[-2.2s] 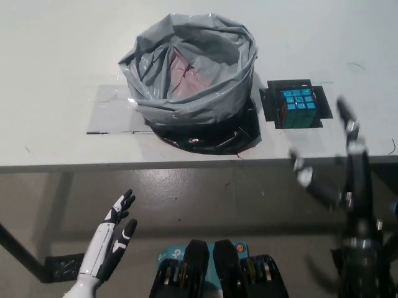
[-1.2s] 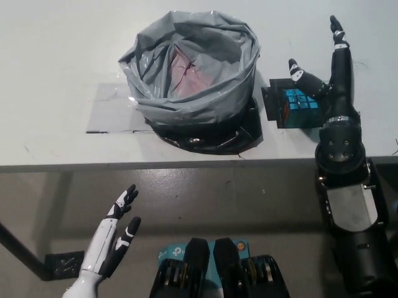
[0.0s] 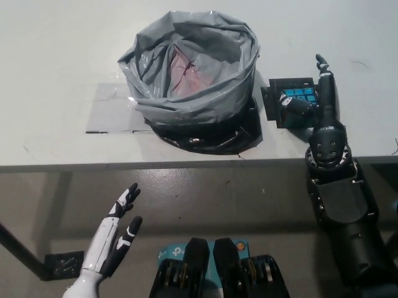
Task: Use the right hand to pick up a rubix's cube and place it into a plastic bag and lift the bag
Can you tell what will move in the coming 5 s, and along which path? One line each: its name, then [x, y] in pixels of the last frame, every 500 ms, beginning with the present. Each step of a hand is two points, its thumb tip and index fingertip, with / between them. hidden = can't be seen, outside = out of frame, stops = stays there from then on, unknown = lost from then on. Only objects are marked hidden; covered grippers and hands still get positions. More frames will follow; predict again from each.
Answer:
Rubik's cube: [299, 108] [299, 108] [299, 108] [302, 107] [313, 106] [323, 92] [341, 42] hidden [179, 11] [173, 38] [170, 71]
left robot hand: [139, 217]/[136, 183] [142, 233]/[139, 199] [142, 233]/[140, 200] [143, 233]/[141, 200] [144, 232]/[141, 199] [145, 229]/[142, 196] [146, 231]/[143, 197] [147, 232]/[144, 198] [148, 232]/[145, 197] [148, 231]/[146, 196] [149, 228]/[147, 193]
right robot hand: [281, 94]/[318, 54] [278, 104]/[313, 66] [279, 114]/[312, 78] [285, 108]/[315, 78] [309, 91]/[322, 85] [325, 78]/[341, 71] [355, 30]/[374, 24] outside [164, 6]/[190, 0] [165, 23]/[184, 0] [160, 46]/[174, 0]

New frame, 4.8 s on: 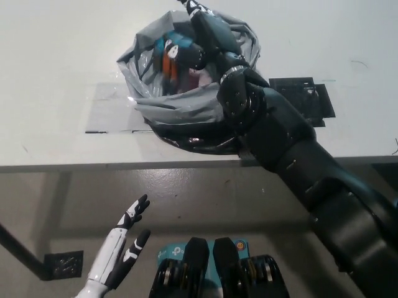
Rubik's cube: [172, 60] [167, 86] [167, 86] [167, 86] [168, 86] [169, 86] [170, 87] [174, 90] [178, 91] [184, 89] hidden
gray and black plastic bag: [190, 83] [186, 83] [186, 83] [186, 83] [188, 84] [189, 84] [191, 87] [195, 84] [199, 82] [198, 73] [241, 30]
right robot hand: [167, 40]/[179, 0] [151, 56]/[167, 0] [157, 0]/[183, 0] [209, 23]/[239, 0] [231, 56]/[258, 11] [232, 65]/[254, 29] [254, 59]/[268, 42] [262, 50]/[276, 34] [270, 43]/[281, 38] [269, 13]/[277, 9] outside

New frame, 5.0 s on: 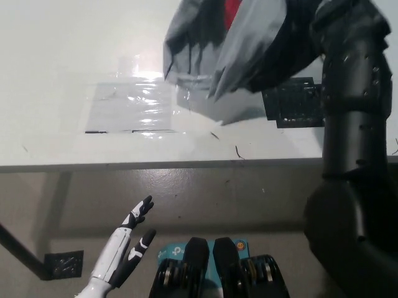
Rubik's cube: hidden hidden hidden hidden hidden [158, 104] [177, 103] [180, 103] [181, 103] stops
gray and black plastic bag: [241, 30] [211, 3] hidden [172, 8] [176, 32] [168, 61] [184, 71] [190, 71] [195, 71] [206, 71] [207, 71]
left robot hand: [154, 230]/[150, 196] [154, 229]/[151, 196] [158, 228]/[155, 194] [161, 228]/[157, 193] [162, 227]/[158, 192] [162, 226]/[158, 192] [163, 225]/[159, 192] [163, 225]/[159, 192] [164, 225]/[159, 192] [164, 225]/[160, 192] [164, 220]/[160, 188]
right robot hand: outside outside outside outside outside outside [230, 2]/[245, 0] [252, 11]/[278, 0] [257, 19]/[291, 0] outside [297, 47]/[367, 0]

